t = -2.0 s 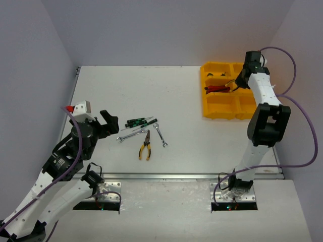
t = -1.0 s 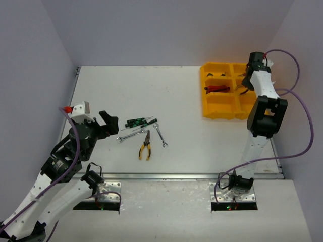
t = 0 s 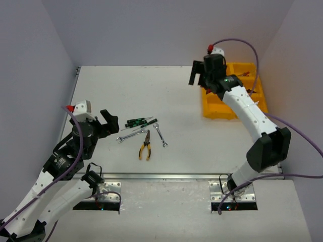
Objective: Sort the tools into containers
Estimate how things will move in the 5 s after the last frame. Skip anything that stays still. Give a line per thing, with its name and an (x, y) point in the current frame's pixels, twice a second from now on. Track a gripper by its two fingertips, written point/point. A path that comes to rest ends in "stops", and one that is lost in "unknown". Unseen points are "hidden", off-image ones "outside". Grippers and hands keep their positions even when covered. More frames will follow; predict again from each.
yellow long-nose pliers: (145, 147) (145, 147) (145, 147) (145, 147) (146, 145) (187, 114) (231, 91) (247, 90) (247, 88) (247, 88) hidden
robot's left gripper: (97, 120)/(117, 117) (90, 122)/(110, 116) (89, 122)/(109, 116) (90, 122)/(109, 117) (89, 122)/(109, 117) (89, 122)/(109, 117) (90, 122)/(110, 116) (91, 121)/(111, 117) (92, 121)/(111, 117) (92, 121)/(111, 117) (95, 121)/(114, 117)
robot's right gripper: (193, 80)/(211, 82) (149, 145)/(165, 139) (145, 155)/(154, 153) (148, 154)/(150, 153) (152, 153)/(152, 153) (177, 116)/(177, 116) (245, 93)/(246, 93) (246, 97)/(246, 97) (247, 91)/(247, 92) (241, 83)/(249, 97) (237, 82)/(246, 96)

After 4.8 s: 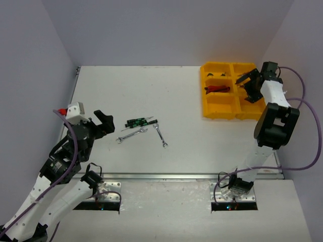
green and black screwdriver: (138, 120) (138, 120) (138, 120) (138, 120) (138, 120) (138, 118) (138, 116) (143, 108) (144, 102) (145, 100) (182, 93)
green and black screwdriver: (136, 123) (136, 123) (136, 123) (136, 123) (136, 123) (136, 123) (136, 123) (138, 114) (140, 109) (141, 108) hidden
robot's left gripper: (93, 121)/(112, 117) (93, 121)/(113, 116) (102, 122)/(121, 117) (123, 121)/(134, 110) (128, 123)/(133, 114) (129, 121)/(133, 114) (132, 117)/(134, 115) (138, 107)/(138, 106) (139, 101)/(140, 100) (141, 98)/(142, 97) (177, 86)/(178, 86)
robot's right gripper: (237, 84)/(245, 98) (219, 85)/(230, 95) (168, 122)/(183, 119) (180, 136)/(194, 132) (181, 143)/(195, 139) (181, 144)/(195, 139) (181, 144)/(195, 139) (182, 144)/(196, 139) (182, 142)/(197, 138) (182, 142)/(197, 138) (203, 127)/(221, 127)

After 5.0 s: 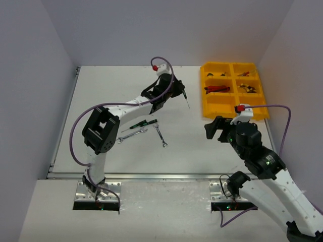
green and black screwdriver: (184, 93) (214, 88) (224, 97) (225, 100) (225, 92) (222, 96) (221, 101) (225, 109) stops
robot's left gripper: (180, 85)/(181, 85) (218, 82)/(219, 82) (227, 94)/(228, 95) (227, 96)/(228, 97) (228, 89)/(228, 90) (223, 92)/(223, 93) (220, 89)/(226, 98) (189, 64)/(206, 66) (125, 99)/(133, 91) (130, 104)/(136, 99) (132, 106)/(137, 102)
robot's right gripper: (205, 126)/(223, 126) (220, 130)/(239, 132) (220, 134)/(239, 136) (219, 135)/(238, 136) (219, 135)/(238, 136) (219, 135)/(238, 136) (217, 135)/(236, 136) (216, 134)/(235, 135) (209, 136)/(228, 136) (208, 136)/(226, 136) (207, 136)/(225, 136)

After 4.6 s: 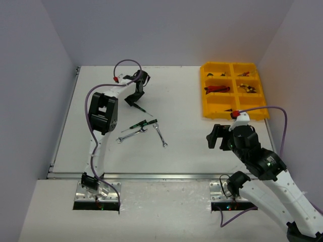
green and black screwdriver: (141, 108) (142, 107) (148, 106) (171, 101) (212, 95) (220, 99) (221, 99) (221, 103) (221, 107) stops
robot's left gripper: (130, 104)/(136, 99) (134, 107)/(138, 103) (141, 106)/(142, 105) (177, 86)/(179, 85) (218, 86)/(219, 87) (225, 95)/(226, 96) (227, 90)/(227, 91) (221, 94)/(228, 104) (180, 62)/(199, 61) (128, 113)/(140, 102) (133, 121)/(140, 111)
robot's right gripper: (207, 136)/(226, 136) (207, 137)/(225, 136) (208, 136)/(226, 136) (209, 136)/(227, 136) (214, 136)/(233, 137) (218, 136)/(236, 137) (219, 136)/(238, 137) (219, 136)/(238, 137) (218, 136)/(237, 137) (211, 136)/(229, 137) (210, 137)/(228, 138)

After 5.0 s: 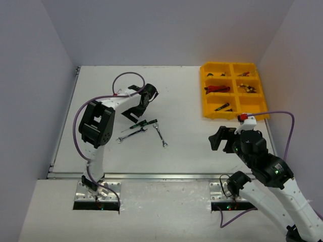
green and black screwdriver: (136, 125) (136, 125) (136, 125) (136, 123) (138, 116) (144, 108) (195, 87) (218, 100) (218, 107) (218, 110) (218, 110)
robot's left gripper: (133, 120)/(140, 110) (136, 125)/(142, 114) (138, 124)/(143, 114) (138, 125)/(143, 115) (140, 119)/(143, 114) (143, 112)/(143, 111) (185, 90)/(186, 90) (218, 103)/(219, 103) (213, 100)/(219, 108) (172, 71)/(188, 75) (143, 113)/(157, 119)
robot's right gripper: (210, 137)/(228, 138) (209, 138)/(227, 138) (209, 138)/(227, 138) (209, 138)/(227, 138) (209, 138)/(227, 138) (209, 137)/(227, 138) (213, 135)/(232, 136) (219, 134)/(238, 135) (219, 134)/(239, 136) (216, 133)/(235, 134) (207, 135)/(225, 132)

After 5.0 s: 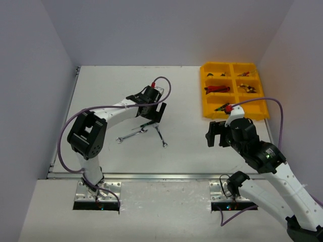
green and black screwdriver: (147, 124) (147, 124) (145, 122) (146, 119) (163, 106) (208, 94) (224, 96) (223, 106) (222, 108) stops
robot's left gripper: (143, 113)/(157, 119) (146, 117)/(155, 122) (147, 116)/(153, 118) (148, 113)/(149, 113) (170, 96)/(171, 96) (213, 85)/(214, 86) (227, 88)/(228, 89) (223, 92)/(233, 103) (153, 64)/(172, 62) (101, 113)/(120, 106) (102, 124)/(121, 121)
robot's right gripper: (206, 135)/(225, 132) (205, 137)/(223, 133) (204, 137)/(222, 133) (203, 137)/(222, 134) (209, 134)/(227, 132) (217, 132)/(237, 132) (219, 135)/(238, 135) (219, 134)/(239, 134) (203, 131)/(222, 129) (165, 136)/(179, 131) (157, 136)/(165, 133)

